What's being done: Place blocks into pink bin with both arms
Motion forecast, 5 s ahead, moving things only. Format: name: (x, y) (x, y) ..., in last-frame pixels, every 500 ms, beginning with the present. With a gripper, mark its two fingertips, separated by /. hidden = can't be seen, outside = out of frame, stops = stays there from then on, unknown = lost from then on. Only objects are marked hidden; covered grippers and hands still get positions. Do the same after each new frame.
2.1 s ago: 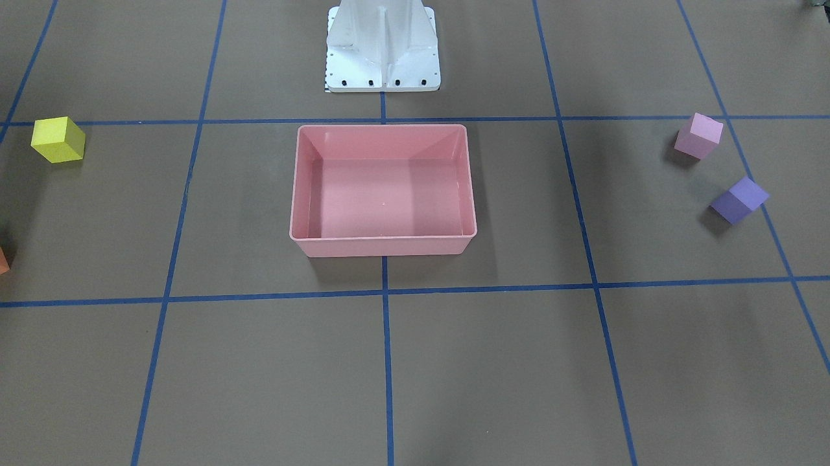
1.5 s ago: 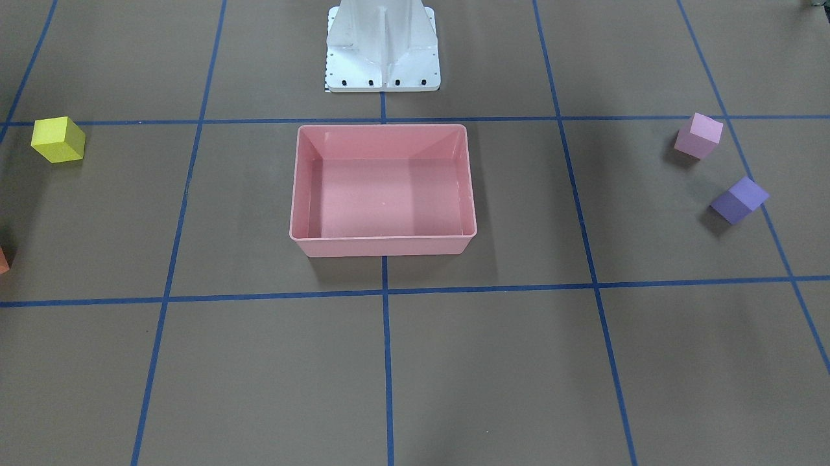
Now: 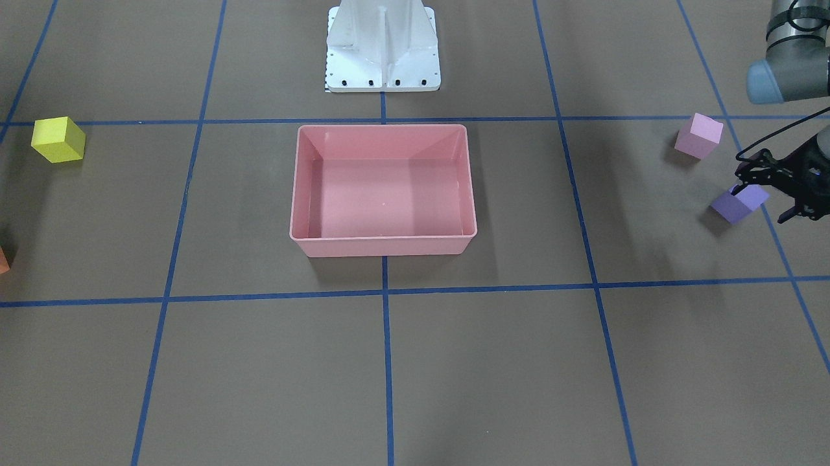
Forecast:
purple block: (739, 201) (739, 201) (737, 202) (721, 210) (704, 219) (603, 208) (533, 201) (478, 197) (424, 192) stops
robot's left gripper: (780, 220)/(736, 194) (756, 212)/(718, 185) (759, 209)/(723, 181) (748, 212)/(724, 193) (715, 225)/(691, 207) (631, 216)/(605, 199) (496, 189)/(469, 174) (425, 169)/(393, 157) (472, 173)/(424, 155) (650, 190)/(601, 163) (717, 201)/(669, 170)

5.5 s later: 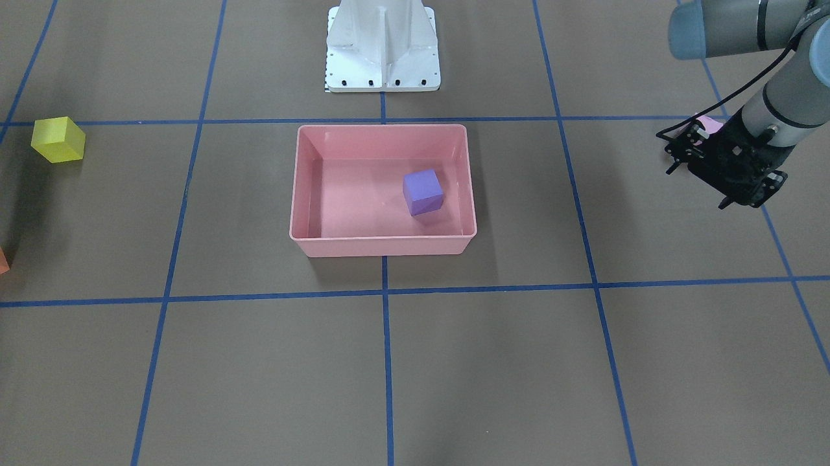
orange block: (1, 260) (8, 266) (24, 267) (107, 237) (196, 221) (288, 209) (344, 204) (346, 211) stops
robot's left gripper: (719, 204)/(671, 173) (719, 206)/(671, 174) (760, 201)/(704, 181) (818, 213)/(759, 194) (822, 214)/(762, 197) (820, 231)/(762, 214) (804, 233)/(752, 215) (799, 205)/(753, 184) (758, 172)/(719, 151) (740, 147)/(701, 129) (731, 142)/(693, 126)
robot's right gripper: outside outside (27, 260)/outside (116, 234)/(83, 240) (239, 194)/(207, 195) (333, 171)/(300, 167) (354, 165)/(306, 160) (312, 185)/(259, 184) (247, 201)/(189, 206) (215, 208)/(155, 214) (209, 209)/(150, 214)

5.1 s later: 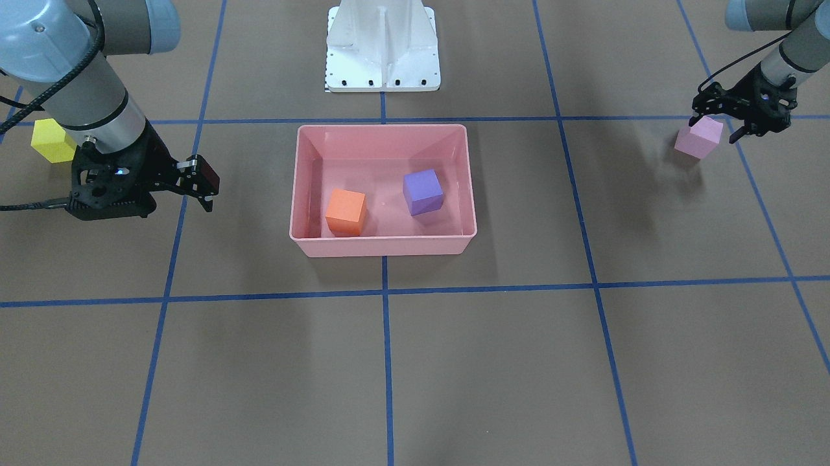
pink block: (698, 136) (698, 136) (691, 138) (648, 146) (600, 155) (533, 165) (460, 174) (387, 183) (371, 185) stops
robot's left gripper: (730, 141)/(692, 125) (721, 138)/(684, 123) (704, 142)/(678, 131) (674, 153)/(652, 141) (620, 162)/(593, 151) (522, 155)/(492, 146) (422, 146)/(391, 140) (417, 140)/(368, 131) (549, 160)/(502, 143) (671, 183)/(623, 161) (682, 186)/(634, 164)
robot's right gripper: (209, 209)/(149, 214) (205, 210)/(146, 215) (204, 211)/(144, 215) (190, 215)/(130, 221) (154, 223)/(91, 231) (44, 213)/outside outside outside (3, 149)/outside (44, 142)/outside (60, 140)/(13, 145)

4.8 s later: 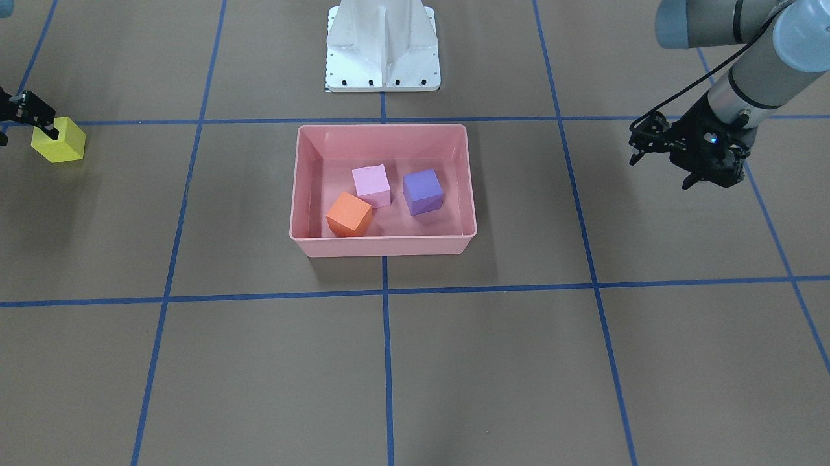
yellow block: (58, 138) (58, 139) (58, 140) (69, 148) (110, 165) (175, 171) (239, 176) (299, 165) (327, 167) (327, 175) (327, 175)
robot's left gripper: (681, 186)/(633, 163) (683, 186)/(635, 164) (683, 187)/(635, 165) (682, 189)/(635, 167) (683, 190)/(635, 168) (754, 194)/(701, 177) outside outside outside outside outside
robot's right gripper: (55, 139)/(8, 145) (70, 142)/(23, 148) (76, 146)/(30, 151) (89, 152)/(60, 157) (123, 179)/(93, 185) (188, 195)/(152, 198) (263, 184)/(226, 184) (332, 174)/(297, 172) (355, 151)/(311, 147) (334, 150)/(283, 146) (216, 193)/(154, 197)

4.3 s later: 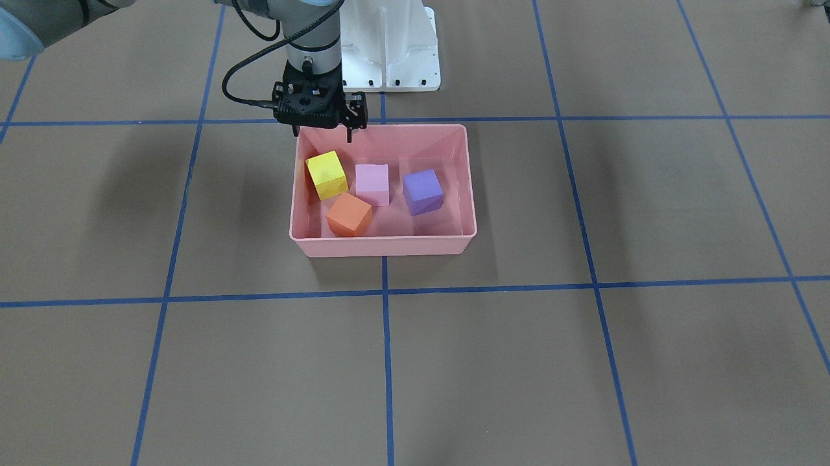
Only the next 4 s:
robot's right gripper: (349, 143)/(300, 137) (282, 172)/(226, 172) (128, 218)/(59, 226) outside outside outside outside stops

